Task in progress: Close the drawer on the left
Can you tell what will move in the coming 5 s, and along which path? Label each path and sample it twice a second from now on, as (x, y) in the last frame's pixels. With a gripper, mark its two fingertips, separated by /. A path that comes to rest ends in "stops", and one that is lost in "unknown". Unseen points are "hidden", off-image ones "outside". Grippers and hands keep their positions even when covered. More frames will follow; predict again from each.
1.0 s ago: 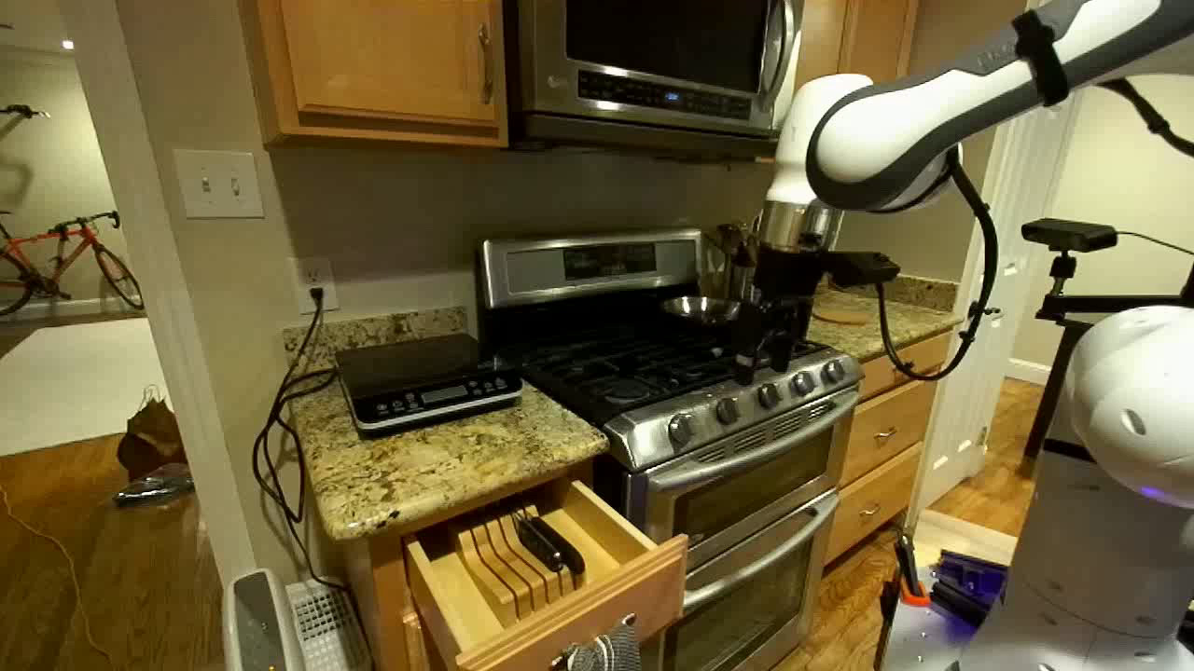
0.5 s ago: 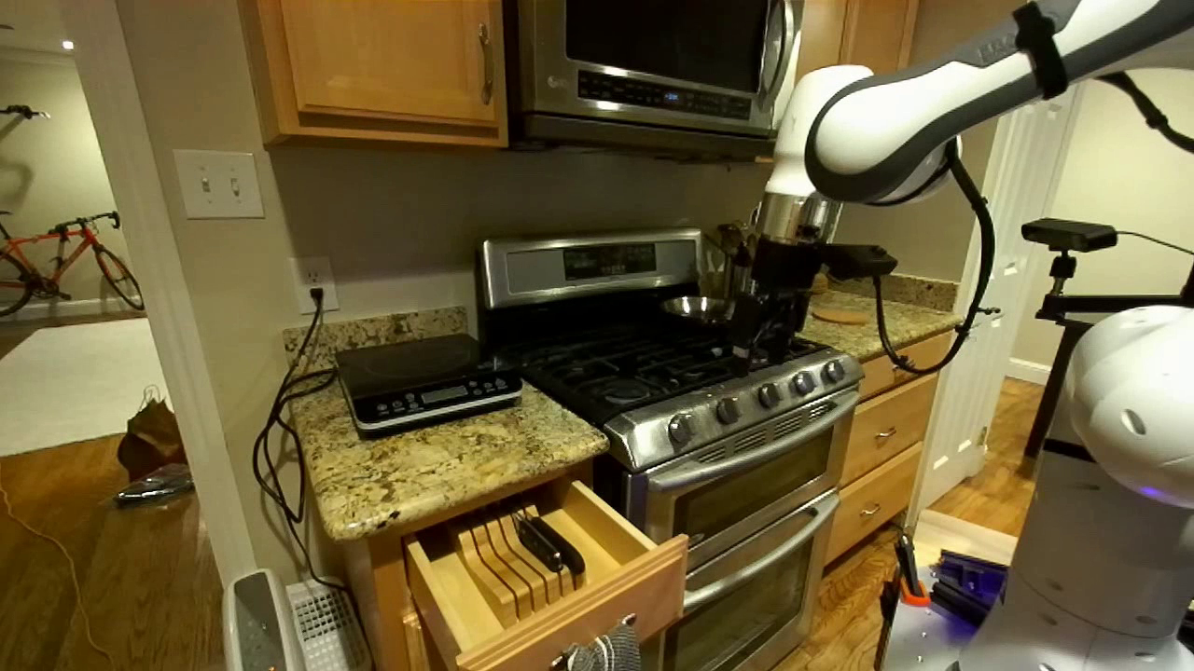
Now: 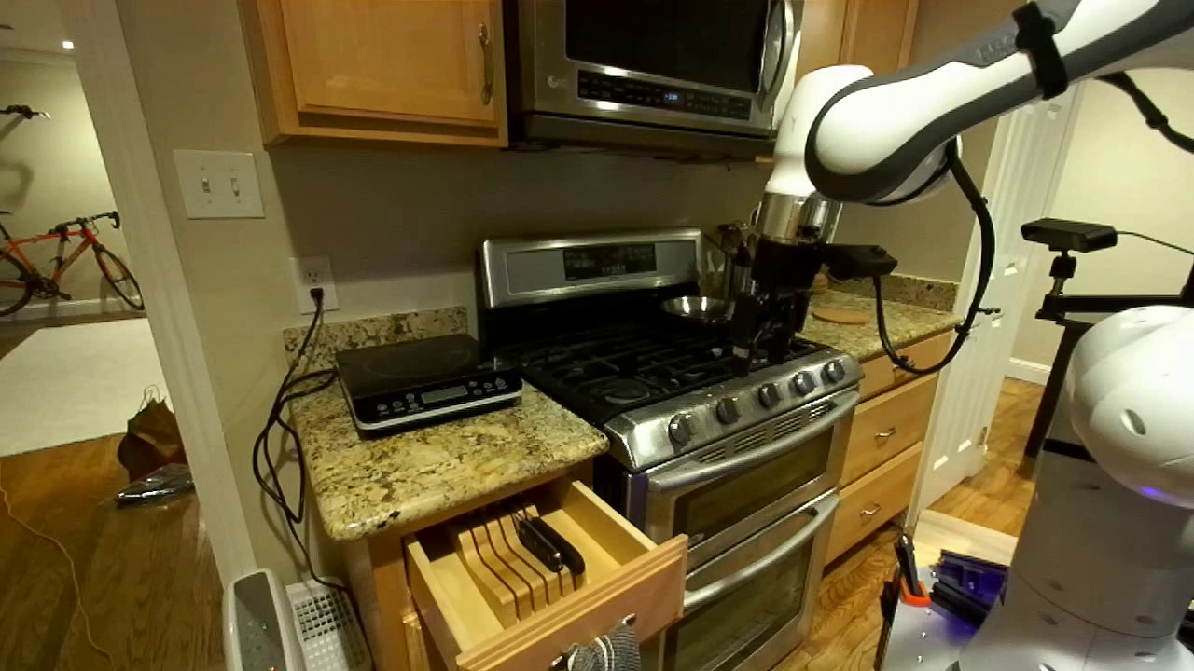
gripper: (773, 360)/(741, 371) (773, 360)/(741, 371) (773, 360)/(741, 371) (773, 360)/(741, 371) (773, 360)/(740, 371) (772, 360)/(740, 371) (739, 377)/(715, 403) (736, 381)/(712, 409) (730, 389)/(710, 423) (707, 440)/(687, 486) (700, 487)/(671, 540)

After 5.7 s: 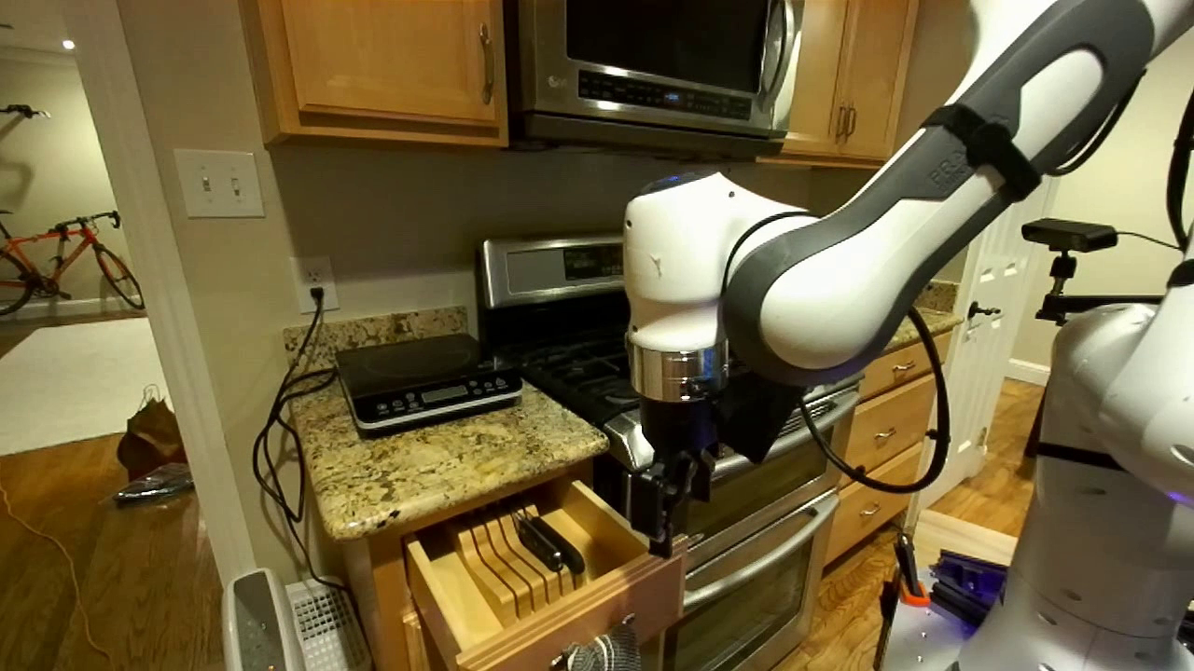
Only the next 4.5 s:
wooden knife drawer: (543, 580) (543, 580) (543, 580) (541, 579) (535, 576) (523, 568) (509, 555) (501, 547) stops
gray striped towel: (603, 654) (603, 654) (603, 654) (599, 653) (590, 649) (568, 634) (541, 619) (524, 609) stops
gripper: (696, 496)/(661, 546) (677, 567)/(618, 606) (658, 612)/(592, 642) (634, 601)/(570, 628) (608, 613)/(544, 637) (576, 587)/(534, 609) (526, 535)/(515, 542) (514, 538)/(509, 541) (540, 603)/(532, 608) outside

